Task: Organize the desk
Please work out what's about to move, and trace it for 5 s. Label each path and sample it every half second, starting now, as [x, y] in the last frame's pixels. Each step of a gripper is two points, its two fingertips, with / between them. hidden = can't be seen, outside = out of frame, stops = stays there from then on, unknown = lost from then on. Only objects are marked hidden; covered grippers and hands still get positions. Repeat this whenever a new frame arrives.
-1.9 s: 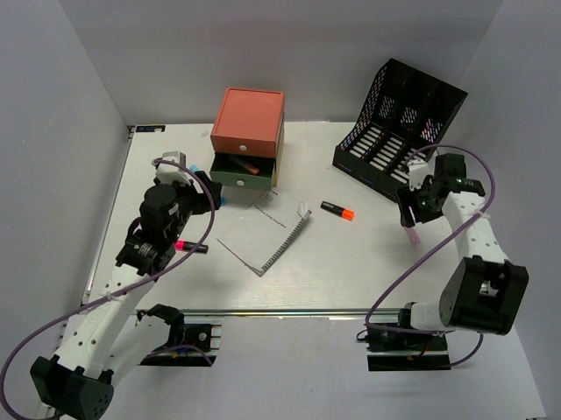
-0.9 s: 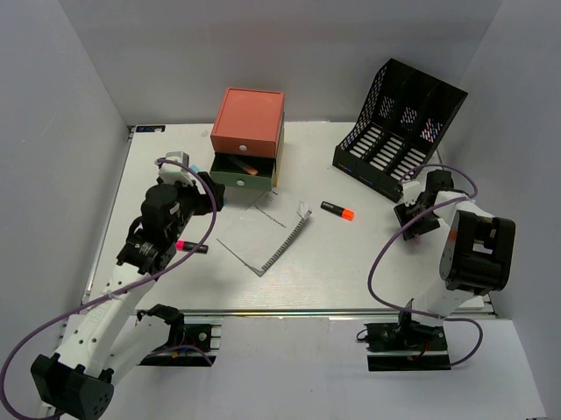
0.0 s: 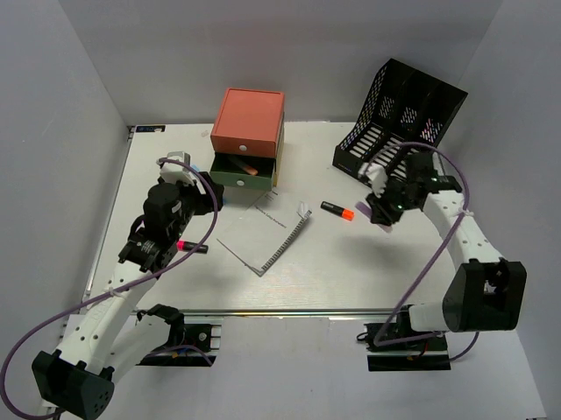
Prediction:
pastel purple highlighter: [373, 217] [272, 156] [256, 159] [248, 162] hidden hidden hidden hidden hidden hidden hidden
robot's left gripper: [197, 186]/[221, 185] [185, 189]/[209, 187] [182, 190]/[207, 187] [184, 190]/[208, 187] [206, 189]/[206, 189] [176, 146]/[184, 136] [187, 176]/[198, 163] [193, 180]/[203, 167] [198, 178]/[207, 167] [199, 177]/[206, 170] [196, 182]/[202, 177]
robot's right gripper: [371, 220]/[374, 215] [272, 160]/[274, 153] [246, 161]/[248, 155] [247, 160]/[250, 150] [299, 178]/[299, 178] [336, 220]/[336, 220] [339, 216]/[339, 216] stops

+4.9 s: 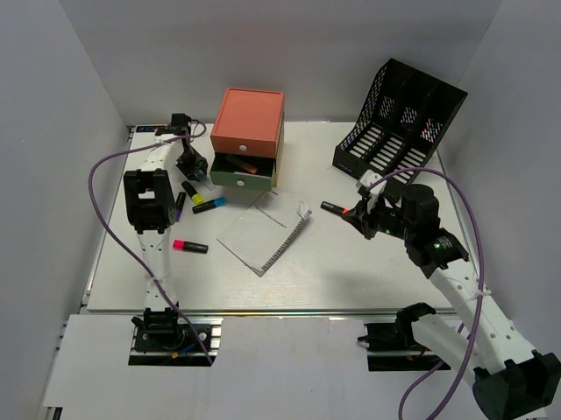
pastel blue highlighter: [202, 178] [197, 181] [191, 172] [196, 164] [220, 159] [236, 155] [246, 162] [253, 171] hidden hidden hidden
robot's left gripper: [197, 181]/[203, 175] [194, 185]/[199, 182] [192, 175]/[197, 171] [187, 164]/[192, 160] [219, 155]/[221, 149] [234, 154]/[234, 147] [239, 164]/[241, 143] [235, 148]/[235, 148] [179, 196]/[202, 193] [165, 196]/[192, 193] [164, 196]/[191, 193]
robot's right gripper: [342, 215]/[342, 215] [342, 214]/[342, 214] [343, 215]/[343, 215] [344, 215]/[344, 215] [344, 215]/[344, 215] [347, 213]/[347, 213] [348, 213]/[348, 213] [332, 233]/[332, 233] [262, 197]/[262, 197] [254, 184]/[254, 184] [257, 171]/[257, 171]

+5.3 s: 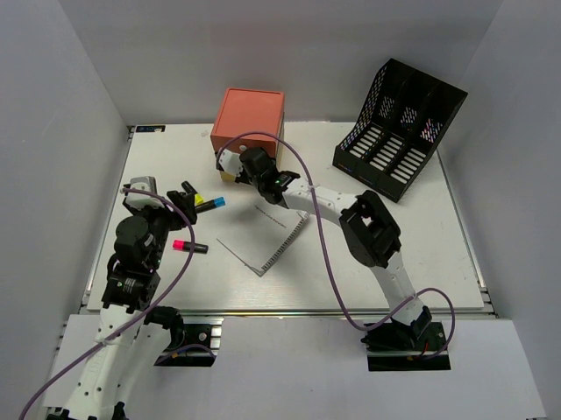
white spiral-bound booklet: [265, 231] [265, 231] [265, 231] [265, 231] [265, 231] [265, 231] [265, 231] [265, 231] [265, 231] [264, 235] [262, 246]
robot's left gripper: [165, 196]/[191, 193] [177, 193]/[191, 192] [228, 206]/[239, 201] [246, 202]/[250, 199] [249, 187]/[254, 181] [245, 183]/[250, 177] [242, 180]/[247, 174] [245, 180]/[248, 174] [248, 180]/[251, 176] [247, 182]/[249, 179] [241, 198]/[245, 192]
robot's right gripper: [257, 165]/[257, 165] [263, 194]/[263, 194] [322, 209]/[329, 199] [335, 214]/[335, 214] [338, 217]/[339, 215] [340, 215]/[340, 214] [341, 215]/[342, 213] stops

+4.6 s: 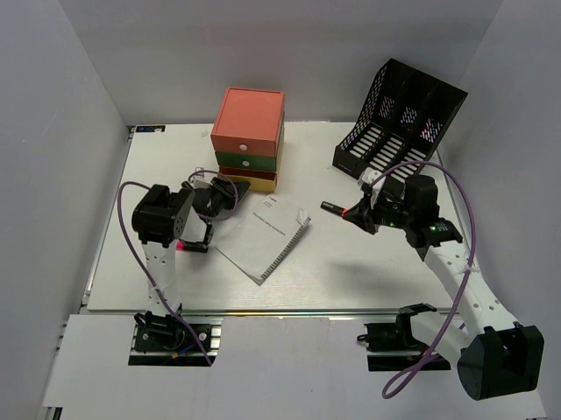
white spiral-bound booklet: [263, 239] [262, 248] [261, 253] stops
black highlighter with orange cap: [337, 211] [337, 211] [337, 211] [337, 211] [337, 211] [337, 211] [338, 210] [308, 185] [278, 182] [252, 182] [252, 185]
robot's left gripper: [246, 186]/[248, 183] [241, 198]/[245, 190] [238, 191]/[247, 182] [223, 193]/[223, 193] [181, 200]/[203, 197] [177, 201]/[200, 197] [177, 201]/[199, 197] [175, 201]/[198, 197] [175, 204]/[198, 199] [175, 204]/[197, 199] [194, 209]/[195, 209]
robot's right gripper: [342, 215]/[343, 214] [344, 218]/[346, 213] [342, 230]/[348, 218] [341, 219]/[346, 212] [332, 209]/[344, 194] [334, 217]/[343, 204] [338, 215]/[341, 211] [315, 190]/[317, 182] [254, 180]/[255, 172] [250, 178]/[251, 166] [258, 176]/[258, 176]

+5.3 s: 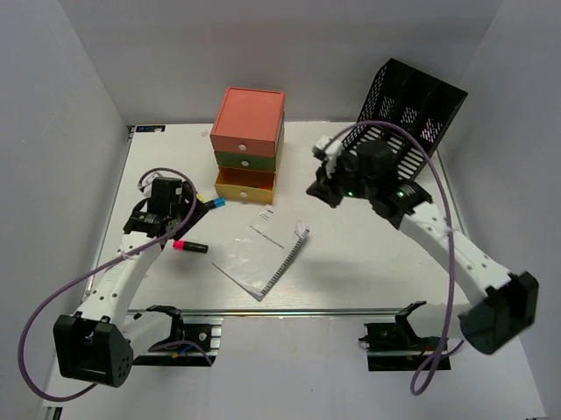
black highlighter with pink cap: [190, 247] [190, 247] [190, 247] [192, 242] [209, 209] [229, 172] [243, 174] [252, 178] [258, 176] stops
robot's left gripper: [188, 226]/[205, 210] [191, 244]/[201, 227] [187, 254]/[195, 239] [187, 248]/[191, 241] [208, 210]/[212, 203] [230, 174]/[232, 167] [238, 171]/[241, 160] [240, 169]/[240, 168] [205, 196]/[214, 188] [205, 220]/[212, 201] [204, 209]/[207, 194]
robot's right gripper: [305, 191]/[305, 191] [329, 214]/[329, 214] [332, 212]/[332, 212] [335, 210]/[335, 210] [336, 210]/[336, 210] [339, 212]/[339, 212] [341, 211]/[341, 211] [342, 210]/[342, 210] [337, 223]/[341, 215] stops

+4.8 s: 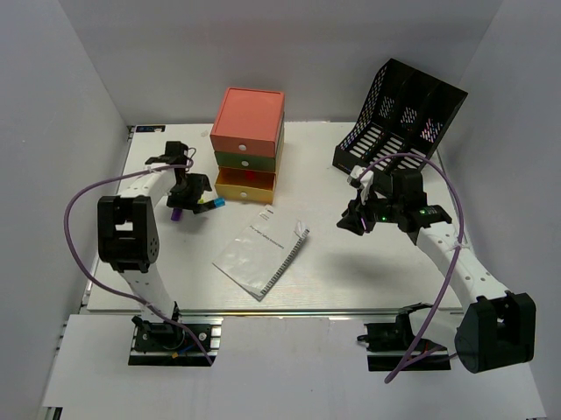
black highlighter with blue cap: [209, 206] [209, 206] [209, 206] [209, 212] [222, 191] [233, 179] [241, 179] [249, 180] stops
robot's left gripper: [206, 209]/[209, 192] [204, 213]/[207, 199] [206, 213]/[208, 200] [206, 216]/[207, 209] [213, 194]/[216, 186] [233, 173]/[235, 166] [237, 169]/[239, 156] [189, 171]/[196, 167] [169, 207]/[187, 205] [170, 206]/[185, 205] [175, 207]/[183, 207]

